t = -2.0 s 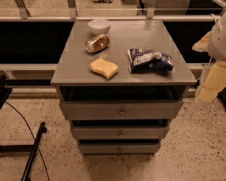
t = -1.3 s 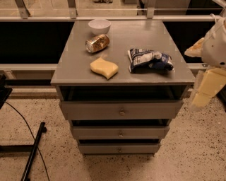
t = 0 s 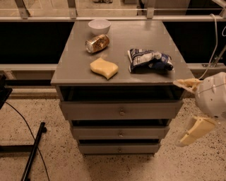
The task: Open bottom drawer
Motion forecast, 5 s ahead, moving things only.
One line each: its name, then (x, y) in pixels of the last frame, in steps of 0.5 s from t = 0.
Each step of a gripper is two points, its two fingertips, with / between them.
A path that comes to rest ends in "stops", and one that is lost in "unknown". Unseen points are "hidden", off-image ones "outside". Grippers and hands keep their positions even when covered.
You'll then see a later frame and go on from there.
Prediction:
robot gripper: (174, 82)/(178, 145) (168, 86)/(173, 147) (163, 90)/(169, 150) (159, 97)/(165, 155) (157, 108)/(163, 163) (152, 117)/(160, 168) (140, 121)/(154, 165) (139, 132)/(152, 173) (139, 145)/(154, 180) (138, 150)/(153, 180) (136, 151)/(151, 180)

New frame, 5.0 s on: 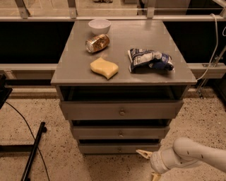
robot gripper: (136, 151)/(151, 180) (136, 151)/(149, 180) (138, 151)/(149, 180) (140, 150)/(149, 180) (140, 146)/(147, 176) (141, 142)/(146, 171) (142, 139)/(144, 167) (141, 140)/(142, 164) (140, 145)/(141, 165) (138, 153)/(140, 170) (137, 163)/(141, 180)

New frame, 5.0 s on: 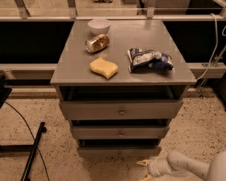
robot gripper: (137, 163)/(141, 180) (135, 158)/(143, 180) (134, 152)/(142, 180) (135, 148)/(140, 179) (136, 145)/(140, 174) (137, 142)/(140, 171) (137, 142)/(138, 167) (135, 146)/(137, 167) (133, 152)/(138, 175) (131, 155)/(138, 180) (131, 151)/(139, 180)

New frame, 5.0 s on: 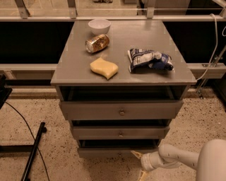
grey drawer with round knob: (119, 149) (119, 149) (119, 149) (119, 149) (119, 150) (120, 153) (120, 156) stops
robot gripper: (131, 151)/(139, 180) (132, 148)/(138, 178) (132, 145)/(138, 174) (132, 144)/(136, 170) (131, 146)/(132, 164) (131, 153)/(132, 165) (130, 160)/(131, 166) (130, 160)/(131, 166) (130, 156)/(131, 167) (129, 152)/(132, 170) (130, 150)/(135, 174)

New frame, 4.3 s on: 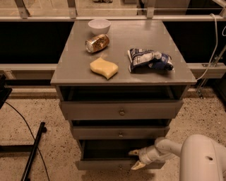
robot gripper: (129, 153)/(131, 169) (130, 151)/(134, 173) (130, 149)/(136, 177) (131, 150)/(137, 178) (131, 157)/(133, 170) (132, 161)/(132, 163) (135, 157)/(135, 159) (136, 151)/(136, 153) (136, 148)/(137, 151) stops

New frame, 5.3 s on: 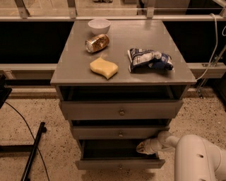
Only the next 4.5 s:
robot gripper: (137, 148)/(137, 151) (137, 148)/(137, 151) (137, 148)/(137, 151) (137, 148)/(137, 151) (137, 148)/(137, 151) (137, 148)/(137, 151) (137, 148)/(137, 151) (136, 145)/(137, 154) (137, 138)/(138, 158) (136, 145)/(137, 154)

